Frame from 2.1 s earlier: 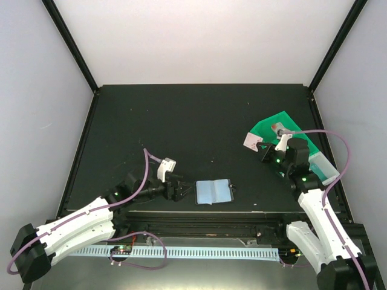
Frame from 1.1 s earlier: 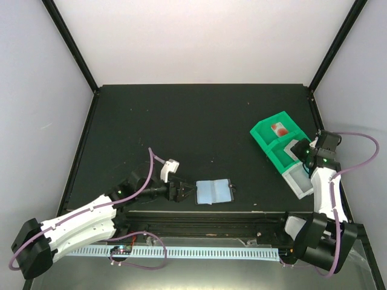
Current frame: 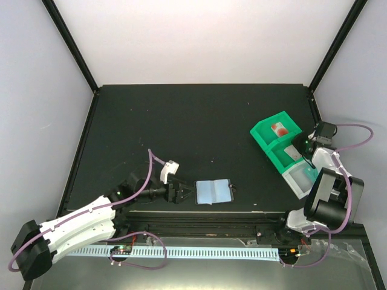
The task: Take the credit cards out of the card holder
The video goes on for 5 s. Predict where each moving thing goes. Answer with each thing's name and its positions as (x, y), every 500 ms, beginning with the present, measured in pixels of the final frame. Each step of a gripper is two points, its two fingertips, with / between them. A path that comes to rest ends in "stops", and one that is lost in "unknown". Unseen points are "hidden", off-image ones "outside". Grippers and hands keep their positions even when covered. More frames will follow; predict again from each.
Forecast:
black card holder with light blue sleeves: (214, 192) (214, 192) (214, 192) (214, 192) (214, 192) (214, 192) (211, 192) (204, 192) stops
robot's left gripper: (185, 184)/(196, 191) (182, 185)/(194, 192) (177, 184)/(190, 192) (172, 184)/(188, 191) (176, 183)/(192, 187) (186, 186)/(200, 186) (189, 190)/(201, 189) (187, 191)/(200, 190) (185, 192)/(198, 192) (189, 194)/(196, 194) (193, 192)/(198, 192)
robot's right gripper: (296, 140)/(297, 142) (297, 141)/(298, 142) (299, 142)/(303, 147) (296, 134)/(302, 141) (266, 141)/(273, 144) (239, 175)/(246, 177) (229, 188)/(235, 189) (220, 194)/(225, 194) (220, 194)/(224, 194) stops

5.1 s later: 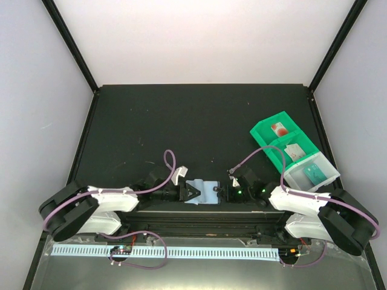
robot's left gripper: (196, 194)/(200, 193) (200, 194)/(207, 193) (192, 190)/(201, 191) (198, 192)/(207, 192) (185, 193)/(196, 193) (185, 197)/(192, 197) (191, 195)/(195, 195) (200, 194)/(203, 194) (194, 190)/(202, 189) (182, 192)/(193, 190) (186, 192)/(193, 191)
robot's right gripper: (217, 195)/(221, 195) (222, 186)/(228, 186) (218, 189)/(224, 189) (218, 188)/(223, 188) (212, 196)/(216, 196) (216, 200)/(219, 199) (215, 199)/(216, 199) (216, 199)/(218, 199) (220, 196)/(224, 196) (216, 196)/(222, 195) (214, 197)/(219, 197)

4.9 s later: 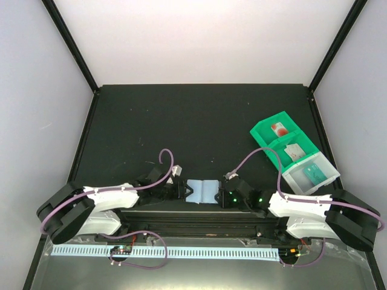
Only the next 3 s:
robot's left gripper: (185, 192)/(193, 191) (189, 192)/(192, 191) (199, 194)/(199, 194) (194, 190)/(197, 190) (167, 176)/(185, 174) (150, 159)/(164, 165) (156, 153)/(170, 165)
robot's right gripper: (215, 197)/(220, 197) (214, 197)/(218, 197) (212, 196)/(215, 196) (214, 196)/(218, 196) (215, 180)/(230, 179) (228, 165)/(248, 163) (240, 157)/(259, 154)

